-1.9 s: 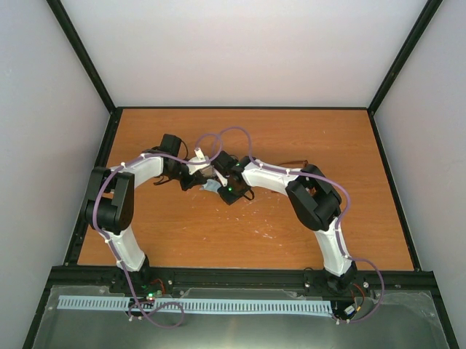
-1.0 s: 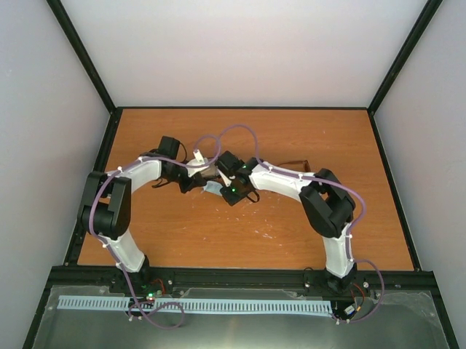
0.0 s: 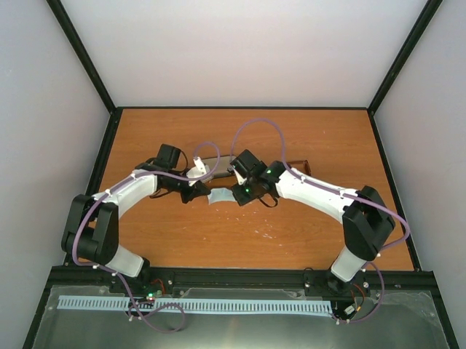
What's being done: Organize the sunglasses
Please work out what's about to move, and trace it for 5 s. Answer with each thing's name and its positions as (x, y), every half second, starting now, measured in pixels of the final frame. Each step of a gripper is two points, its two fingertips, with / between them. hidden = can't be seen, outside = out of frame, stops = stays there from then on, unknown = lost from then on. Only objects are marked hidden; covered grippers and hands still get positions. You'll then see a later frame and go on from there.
light blue cleaning cloth: (221, 196) (221, 182) (223, 175) (223, 172) (221, 170) stops
robot's left gripper: (210, 193)/(210, 193) (210, 181)/(210, 181) (209, 170)/(209, 170) (208, 166)/(208, 166) (206, 165)/(206, 165) (205, 166)/(205, 166) (205, 160)/(205, 160) (204, 162)/(204, 162) (203, 159)/(205, 164) (203, 158)/(205, 164) (203, 153)/(205, 156)
robot's right gripper: (239, 194)/(240, 194) (237, 175)/(238, 175) (236, 165)/(237, 165) (235, 162)/(235, 162) (233, 162)/(233, 161) (231, 162)/(232, 162) (234, 161)/(235, 161) (234, 159)/(234, 159) (235, 160)/(237, 159) (236, 159)/(242, 157) (243, 149)/(251, 148)

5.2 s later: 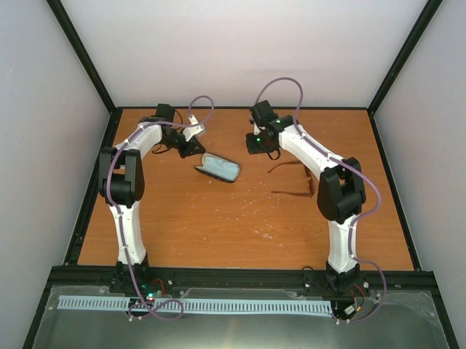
brown sunglasses: (297, 178) (297, 178) (297, 178) (296, 178) (295, 178) (295, 178) (296, 176) (287, 165) (277, 161) (273, 155) (271, 148)
robot's left gripper: (203, 150)/(204, 151) (210, 142)/(211, 144) (225, 142)/(226, 143) (227, 143)/(228, 144) (227, 143)/(228, 144) (227, 143)/(228, 144) (227, 142)/(228, 144) (238, 136)/(238, 137) (254, 119)/(254, 120) (269, 124)/(269, 125) (273, 134)/(273, 135)
robot's right gripper: (250, 149)/(260, 148) (297, 156)/(309, 160) (320, 179)/(328, 181) (313, 177)/(323, 180) (307, 173)/(317, 176) (305, 177)/(313, 179) (308, 180)/(309, 180) (297, 168)/(298, 168) (283, 165)/(284, 165) (275, 160)/(275, 160) (273, 148)/(274, 149)

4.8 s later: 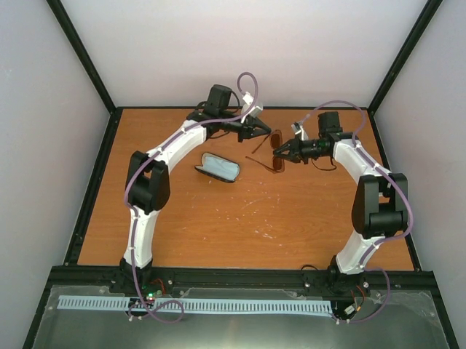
brown sunglasses: (272, 152) (269, 141) (271, 149) (271, 144) (267, 142) (261, 147) (260, 155) (264, 160) (260, 157) (239, 155) (226, 157)
robot's left gripper: (271, 132)/(271, 132) (276, 140)/(276, 140) (262, 114)/(264, 121) (253, 122)/(253, 122) (255, 165)/(255, 165) (258, 166)/(258, 166) (261, 164)/(261, 165) (263, 158)/(262, 160) (223, 118)/(224, 121) (212, 137)/(213, 139) (180, 129)/(181, 130)
robot's right gripper: (274, 153)/(275, 154) (270, 141)/(271, 142) (272, 150)/(273, 151) (275, 144)/(276, 144) (268, 144)/(268, 145) (259, 148)/(260, 148) (257, 153)/(257, 154) (260, 168)/(260, 168) (265, 158)/(266, 158) (236, 159)/(237, 159) (224, 159)/(225, 159)

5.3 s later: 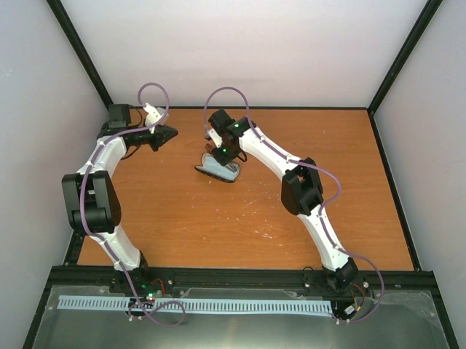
robot's left gripper: (176, 131)/(177, 133) (172, 132)/(173, 134) (173, 132)/(174, 134) (173, 134)/(174, 135) (174, 135)/(174, 136) (174, 135)/(174, 136) (174, 134)/(175, 136) (174, 134)/(175, 136) (174, 134)/(175, 135) (176, 137)/(176, 137) (195, 176)/(195, 176)
robot's right gripper: (222, 160)/(223, 159) (217, 156)/(218, 155) (220, 157)/(220, 156) (219, 166)/(220, 165) (219, 170)/(220, 169) (219, 169)/(221, 166) (221, 165)/(224, 162) (221, 161)/(225, 157) (222, 161)/(226, 157) (225, 152)/(227, 150) (240, 145)/(240, 145)

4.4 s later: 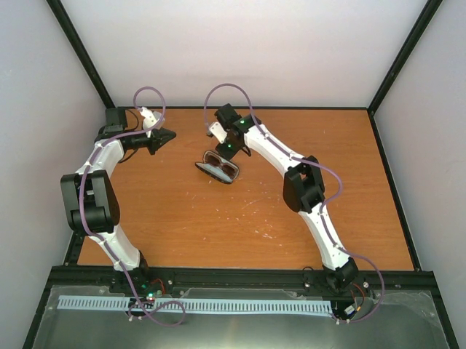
brown sunglasses: (221, 165) (221, 166) (221, 166) (221, 167) (222, 167) (222, 167) (213, 172) (211, 172) (214, 172) (218, 171) (220, 170)
robot's left gripper: (175, 135)/(175, 135) (193, 172)/(193, 172) (204, 186)/(204, 186) (206, 186)/(206, 186) (209, 180)/(209, 180) (210, 177)/(210, 177) (214, 172)/(214, 172) (193, 170)/(193, 170) (199, 176)/(199, 176) (209, 173)/(209, 173) (213, 167)/(213, 167)
robot's right gripper: (224, 154)/(227, 151) (242, 142)/(243, 142) (232, 165)/(232, 165) (230, 166)/(230, 166) (228, 166)/(229, 166) (227, 164)/(227, 164) (224, 169)/(224, 169) (225, 170)/(225, 170) (227, 167)/(228, 167) (231, 166)/(232, 166) (234, 172)/(234, 172)

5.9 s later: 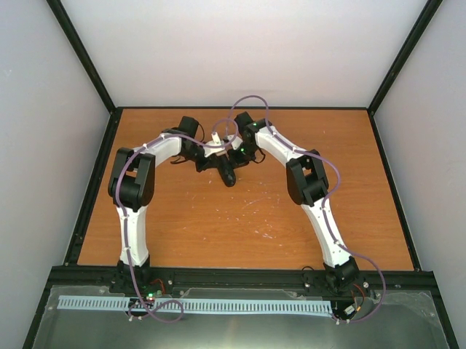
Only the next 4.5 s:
black glasses case: (226, 169) (224, 168) (223, 168) (223, 168) (223, 168) (222, 168) (223, 168) (226, 171) (225, 180) (224, 188)
robot's left gripper: (222, 166)/(222, 166) (210, 167)/(210, 167) (205, 158)/(205, 158) (221, 156)/(221, 156) (231, 159)/(231, 159) (209, 131)/(210, 132) (217, 159)/(217, 159) (228, 161)/(228, 161) (228, 172)/(228, 172) (210, 129)/(222, 143)
robot's right gripper: (229, 169)/(230, 169) (240, 180)/(240, 180) (260, 176)/(261, 176) (265, 170)/(265, 170) (269, 173)/(270, 174) (259, 164)/(278, 167) (263, 162)/(284, 165) (265, 169)/(286, 173) (265, 171)/(286, 175) (271, 163)/(293, 168)

